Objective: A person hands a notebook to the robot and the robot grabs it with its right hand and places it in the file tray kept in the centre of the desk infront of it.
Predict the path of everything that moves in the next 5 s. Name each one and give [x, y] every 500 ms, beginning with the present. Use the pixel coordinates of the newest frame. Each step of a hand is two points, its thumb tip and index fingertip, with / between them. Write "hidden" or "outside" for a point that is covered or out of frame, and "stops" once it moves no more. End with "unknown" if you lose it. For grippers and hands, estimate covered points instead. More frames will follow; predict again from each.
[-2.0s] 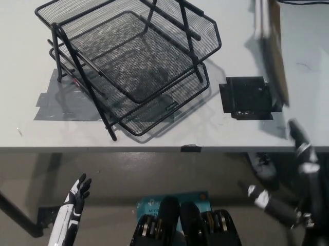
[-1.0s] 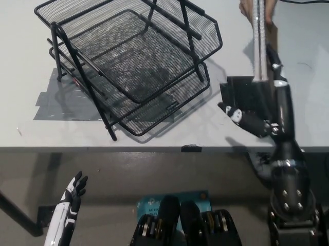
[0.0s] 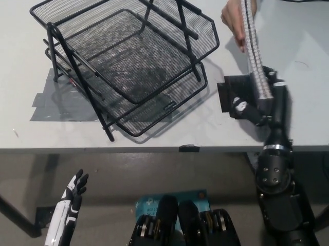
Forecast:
brown spiral notebook: [257, 55] [284, 48] [298, 33] hidden [239, 0] [183, 18] [171, 31] [167, 28] [162, 28] [174, 37] [174, 33]
left robot hand: [85, 188]/[82, 170] [85, 187]/[82, 169] [85, 186]/[83, 167] [85, 186]/[83, 168] [86, 189]/[84, 170] [88, 189]/[86, 171] [89, 189]/[88, 170] [90, 189]/[88, 170] [90, 189]/[88, 170] [91, 187]/[89, 169] [91, 186]/[89, 168]
right robot hand: [235, 100]/[260, 67] [273, 61]/[310, 55] [293, 46]/[328, 38] outside [234, 31]/[245, 9] [214, 43]/[214, 27] [202, 54]/[200, 44] [200, 49]/[200, 38] [198, 45]/[197, 27] [198, 53]/[203, 42] [195, 51]/[200, 41]
human hand: [253, 20]/[243, 51] [257, 18]/[251, 45] outside outside outside outside outside outside outside outside outside

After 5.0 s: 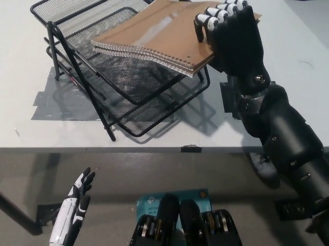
brown spiral notebook: [174, 33] [154, 21] [145, 21] [144, 23] [146, 28] [149, 34] [152, 38] [158, 45] [161, 51] [161, 52] [166, 52]
black mesh file tray: [131, 57] [130, 57] [126, 54] [125, 53] [127, 54] [130, 55] [132, 56] [134, 59] [134, 61] stops
right robot hand: [195, 51]/[200, 41] [175, 40]/[178, 29] [163, 39]/[164, 27] [160, 44]/[156, 24] [164, 53]/[155, 8] [179, 59]/[173, 0] [192, 61]/[185, 6] [205, 66]/[193, 18] [220, 75]/[206, 25] [240, 87]/[217, 37] [282, 82]/[254, 11]

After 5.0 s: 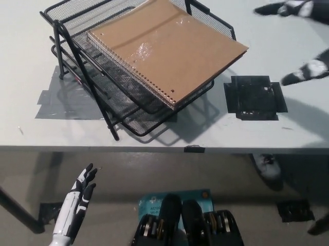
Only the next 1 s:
brown spiral notebook: [166, 52] [160, 52] [158, 52]
right robot hand: [282, 82]/[254, 11] [267, 210]/[254, 111] [208, 233]/[231, 166]

